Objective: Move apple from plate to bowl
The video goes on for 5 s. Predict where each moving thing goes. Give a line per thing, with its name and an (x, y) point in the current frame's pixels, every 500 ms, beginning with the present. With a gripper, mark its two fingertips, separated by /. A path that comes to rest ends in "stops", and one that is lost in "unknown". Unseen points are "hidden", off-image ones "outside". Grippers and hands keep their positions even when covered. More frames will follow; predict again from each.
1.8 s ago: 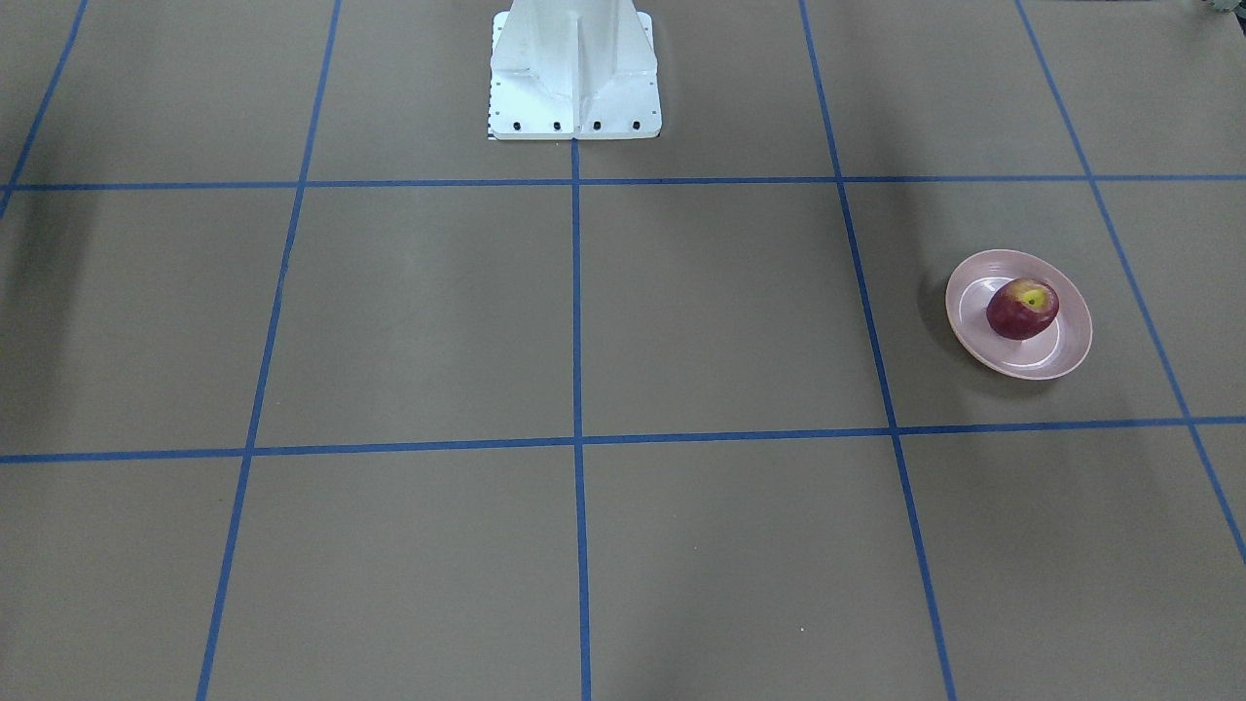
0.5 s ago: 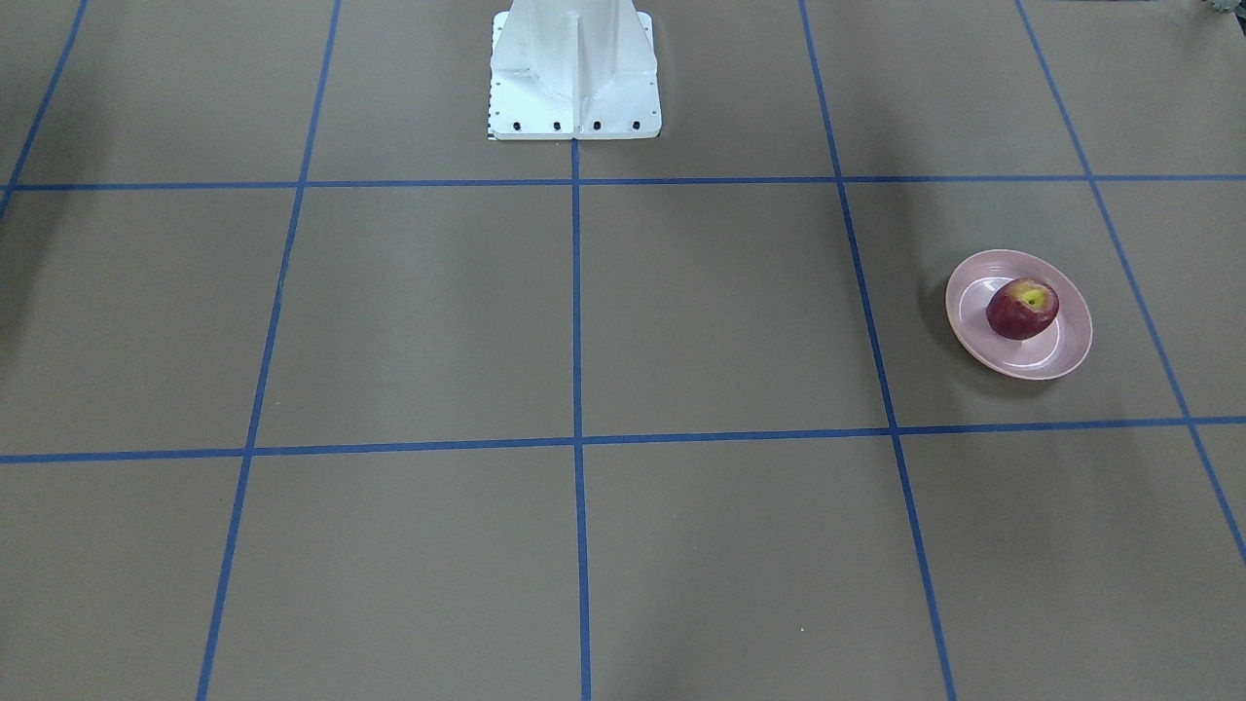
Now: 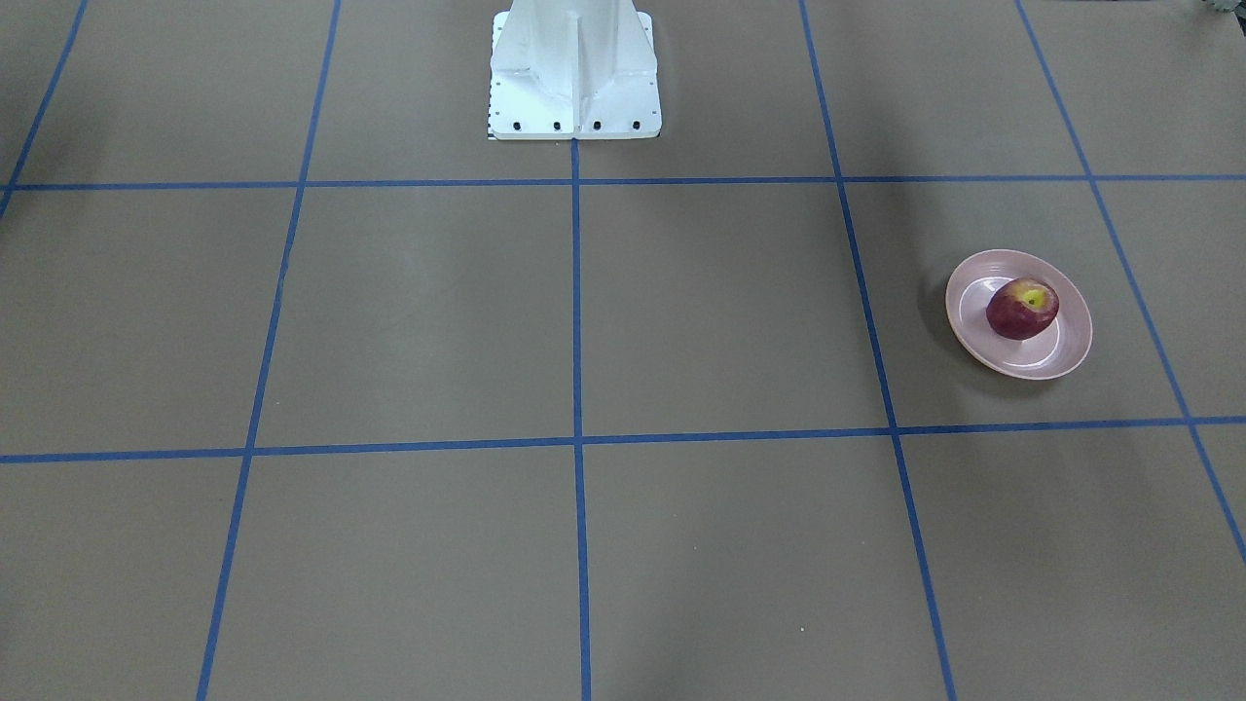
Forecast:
small pink bowl: hidden hidden hidden hidden hidden hidden hidden hidden (477, 342) (547, 339) (587, 338)
robot's right gripper: outside outside outside outside outside outside outside (196, 373)/(193, 373) (454, 333)/(451, 333) (543, 329)/(541, 328) (546, 330)/(544, 330)

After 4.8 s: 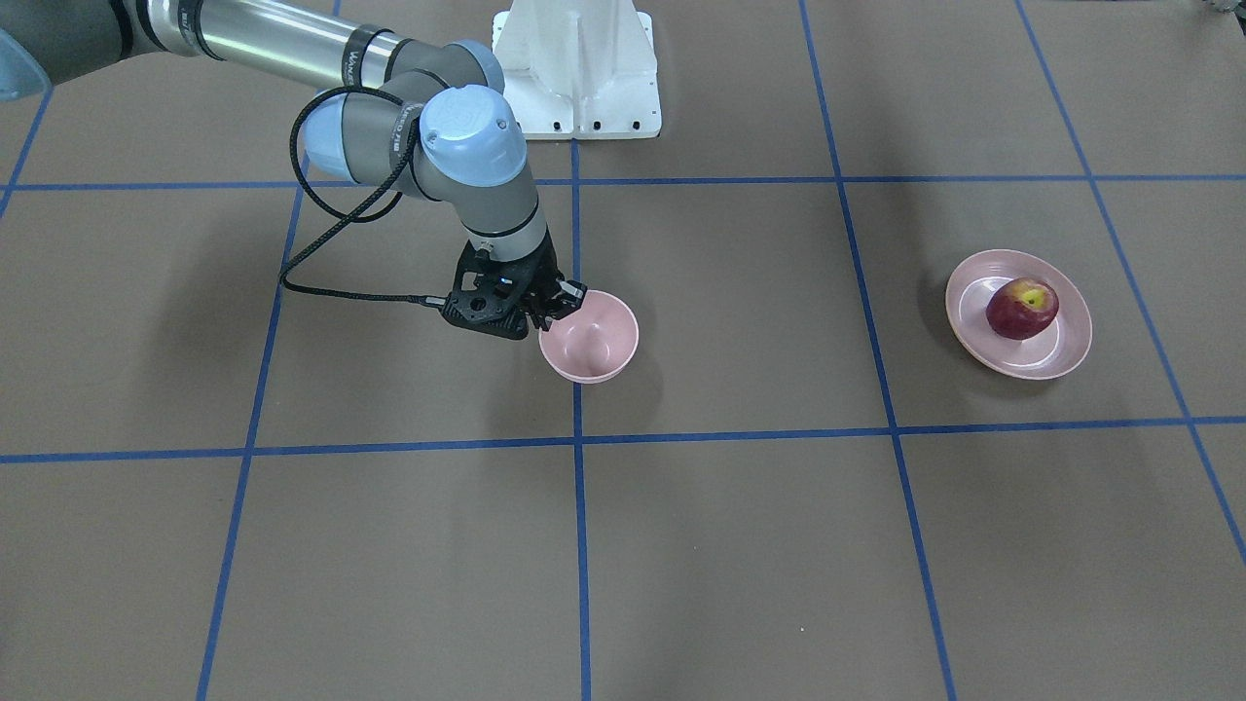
red apple: (1022, 308) (1022, 308) (1022, 308) (1022, 308) (1022, 308) (1022, 308) (1022, 308) (1022, 308) (1020, 309) (1013, 313) (959, 315)
robot's left gripper: outside outside outside outside outside outside/(1194, 264) (1175, 296)/(1106, 288) (1092, 300)/(1026, 293) (1054, 299)/(990, 291) (1039, 318)/(977, 311) (1032, 322)/(978, 315)
robot's right gripper: (548, 329)/(545, 328) (545, 332)/(540, 332) (564, 345)/(511, 337) (452, 406)/(372, 400) (174, 463)/(80, 471) outside outside stops

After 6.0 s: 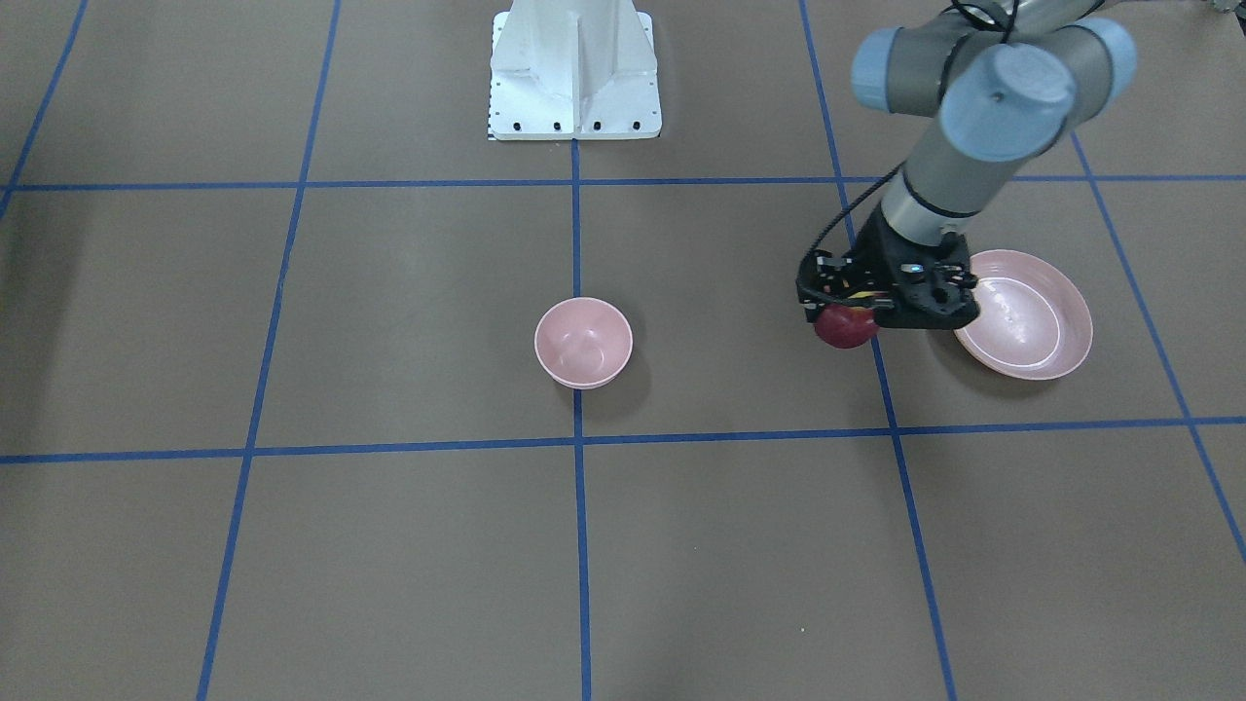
red apple: (845, 319) (662, 330) (615, 336) (583, 341) stops
robot's left gripper: (874, 321)/(811, 320) (691, 332)/(628, 339) (610, 330)/(550, 339) (607, 342)/(548, 350) (615, 341)/(547, 351) (649, 335)/(578, 341) (842, 331)/(766, 326) (1118, 321)/(1034, 308) outside/(1235, 246) outside outside

